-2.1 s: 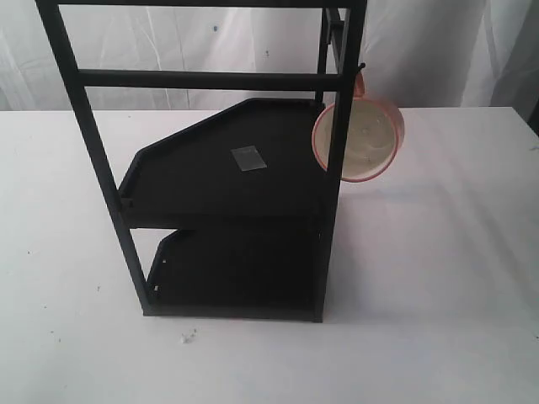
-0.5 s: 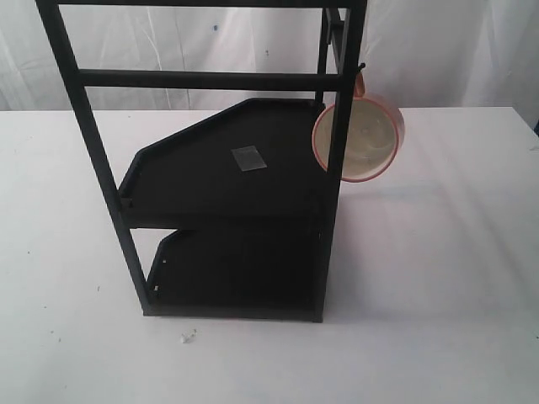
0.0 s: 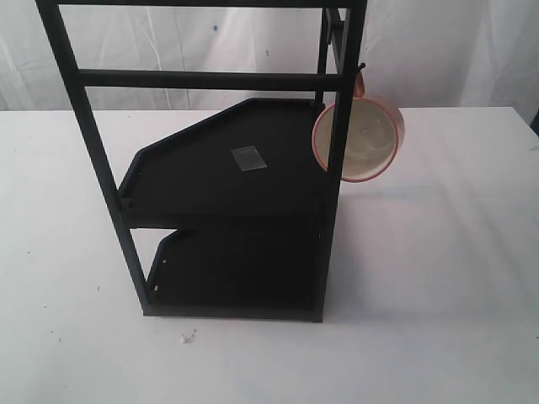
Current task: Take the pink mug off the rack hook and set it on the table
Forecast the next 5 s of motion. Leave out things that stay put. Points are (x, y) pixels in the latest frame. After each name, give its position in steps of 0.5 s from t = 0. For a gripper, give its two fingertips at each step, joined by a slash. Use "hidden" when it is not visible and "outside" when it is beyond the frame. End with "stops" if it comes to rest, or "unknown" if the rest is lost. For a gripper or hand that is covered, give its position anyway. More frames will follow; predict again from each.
robot's right gripper: outside outside (489, 180)/outside (480, 194)/(533, 148) (495, 357)/(528, 279) outside outside (385, 167)/(443, 137) (373, 130)/(433, 102) (358, 135)/(414, 110) (381, 117)/(439, 102)

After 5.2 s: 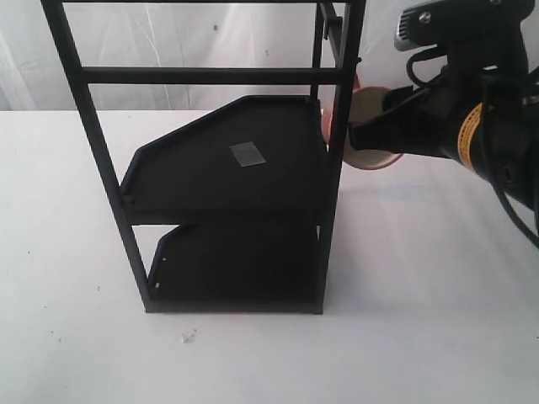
pink mug: (365, 125) (353, 122) (349, 119) (372, 109) (395, 99) (412, 121) (402, 258) (361, 335) (341, 350) stops
robot's right gripper: (380, 105)/(437, 93) (361, 113)/(414, 101) (354, 116)/(405, 104) (377, 111)/(386, 109) (403, 84)/(408, 83) (459, 110)/(464, 108) (431, 241)/(435, 239) (386, 312)/(389, 309) (364, 326)/(367, 323) (346, 313)/(374, 287) (445, 192)/(447, 190)

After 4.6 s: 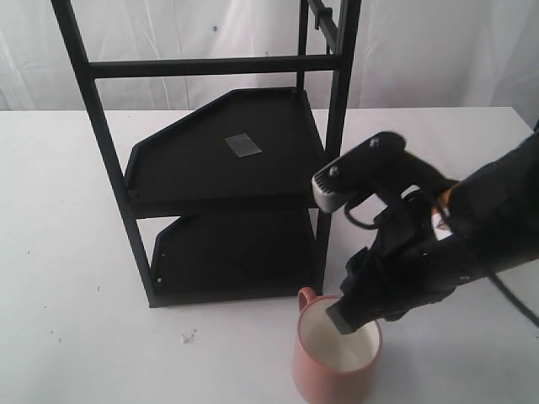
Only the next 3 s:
robot's right gripper: (347, 295)/(377, 269) (514, 167)/(514, 167) outside (514, 214)/(514, 214) (526, 300)/(526, 300) (533, 316)/(533, 316) (532, 319)/(532, 319)

